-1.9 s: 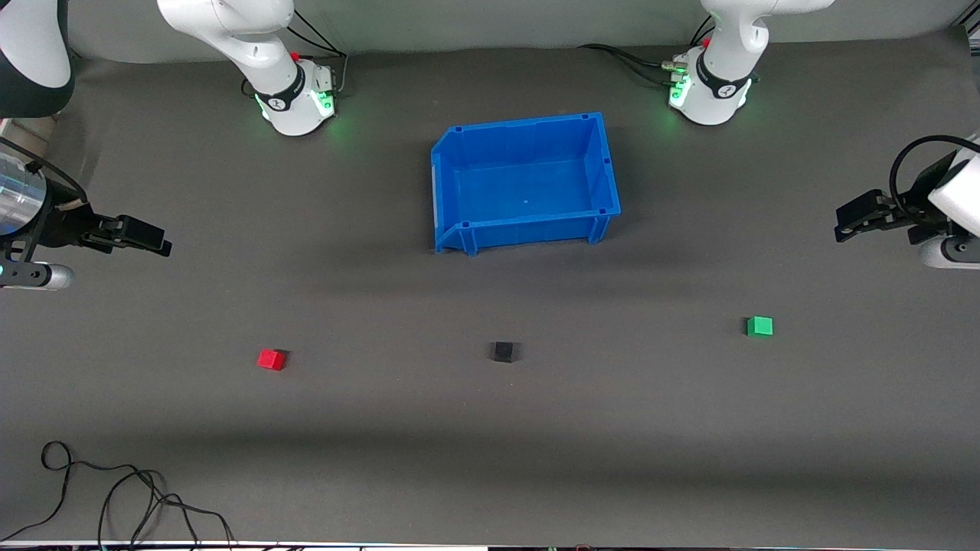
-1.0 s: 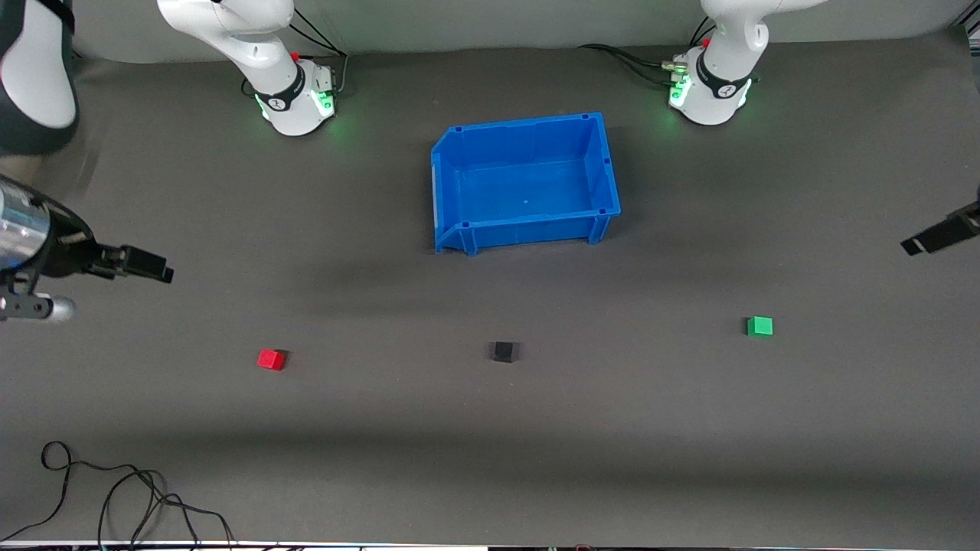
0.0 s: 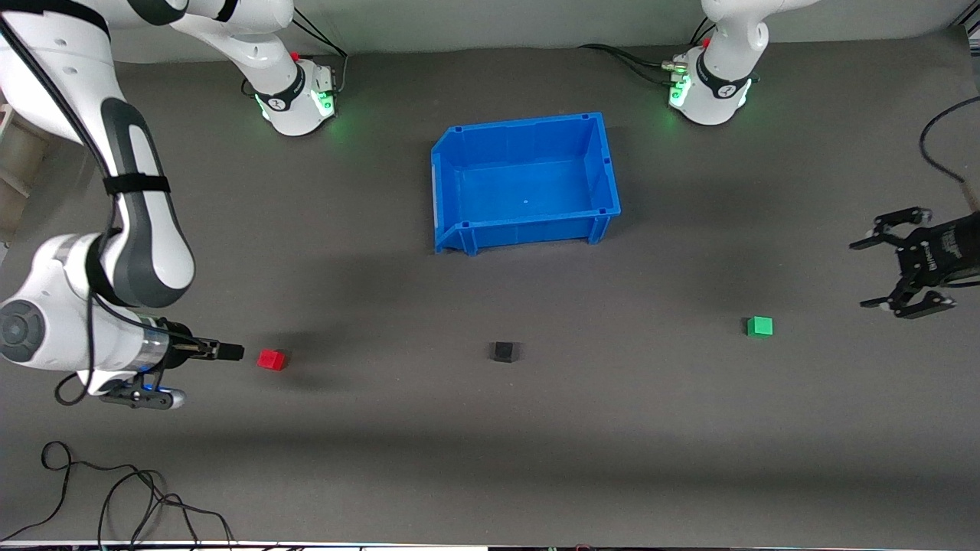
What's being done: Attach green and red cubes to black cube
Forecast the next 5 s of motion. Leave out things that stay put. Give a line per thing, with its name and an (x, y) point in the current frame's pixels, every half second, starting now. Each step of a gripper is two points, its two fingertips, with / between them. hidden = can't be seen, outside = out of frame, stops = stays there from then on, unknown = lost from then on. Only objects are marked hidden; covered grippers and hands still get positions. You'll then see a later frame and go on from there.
red cube: (271, 360) (271, 360) (271, 360) (271, 360) (271, 360) (271, 360) (274, 361) (276, 361) (264, 366) (298, 365) (353, 359)
green cube: (759, 326) (759, 326) (759, 326) (759, 326) (759, 326) (760, 326) (761, 326) (769, 338) (731, 348) (676, 351) (625, 355)
robot's left gripper: (862, 303)/(852, 251) (808, 321)/(796, 275) (788, 330)/(780, 288) (777, 333)/(771, 294) (774, 340)/(768, 301) (769, 340)/(763, 305) (761, 332)/(758, 316) (777, 351)/(773, 333) (738, 359)/(735, 341) (668, 361)/(669, 343) (610, 367)/(610, 349)
robot's right gripper: (198, 348)/(240, 353) (223, 359)/(262, 366) (239, 362)/(275, 371) (249, 365)/(283, 374) (255, 366)/(282, 373) (261, 365)/(288, 372) (262, 365)/(288, 372) (268, 367)/(282, 371) (258, 373)/(273, 379) (273, 370)/(283, 383) (344, 362)/(346, 380)

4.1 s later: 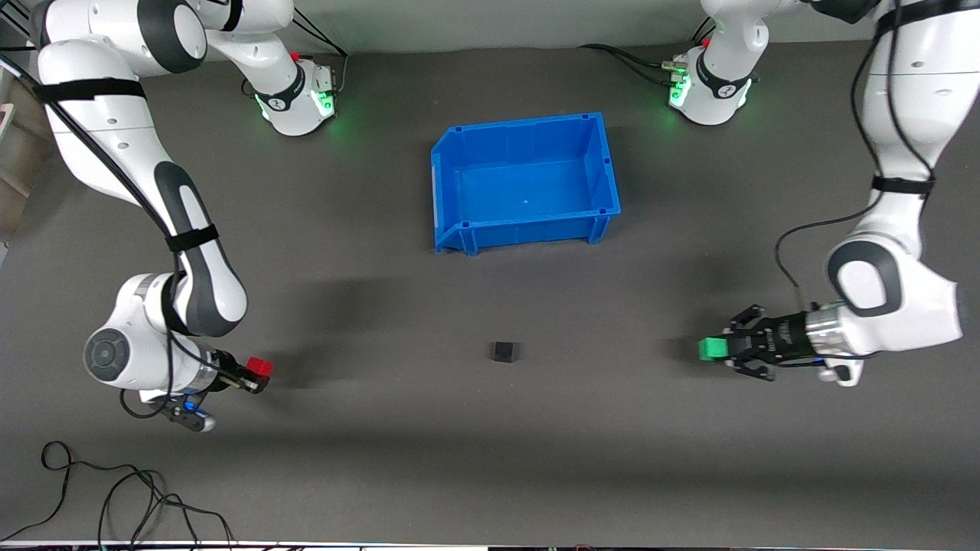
red cube: (259, 369) (314, 363) (369, 358) (419, 354) (449, 354) (479, 354) stops
green cube: (712, 349) (661, 352) (610, 356) (567, 358) (547, 359) (527, 360) (520, 354) stops
robot's left gripper: (717, 360)/(715, 342) (649, 361)/(650, 343) (596, 369)/(596, 351) (566, 371)/(565, 353) (539, 371)/(538, 354) (528, 370)/(526, 352) (521, 364)/(520, 347) (519, 365)/(518, 341) (545, 382)/(544, 340) (654, 360)/(669, 317) (770, 307)/(803, 270)
robot's right gripper: (251, 374)/(265, 381) (296, 368)/(303, 383) (354, 361)/(355, 380) (423, 346)/(422, 364) (457, 345)/(454, 362) (475, 346)/(471, 363) (480, 351)/(476, 367) (483, 344)/(476, 385) (460, 329)/(461, 377) (295, 266)/(323, 313) (102, 211)/(154, 238)

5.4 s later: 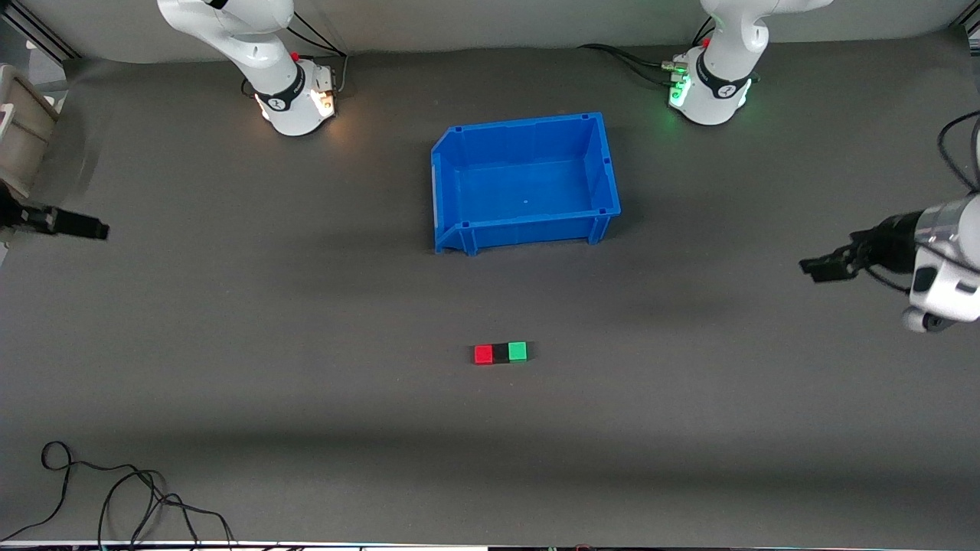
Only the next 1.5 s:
robot's left gripper: (804, 267)/(850, 241) (830, 219)/(895, 217) (833, 229)/(899, 231) (831, 229)/(897, 231)
robot's right gripper: (44, 222)/(105, 232) (73, 260)/(131, 266) (85, 251)/(142, 254) (76, 245)/(134, 248)

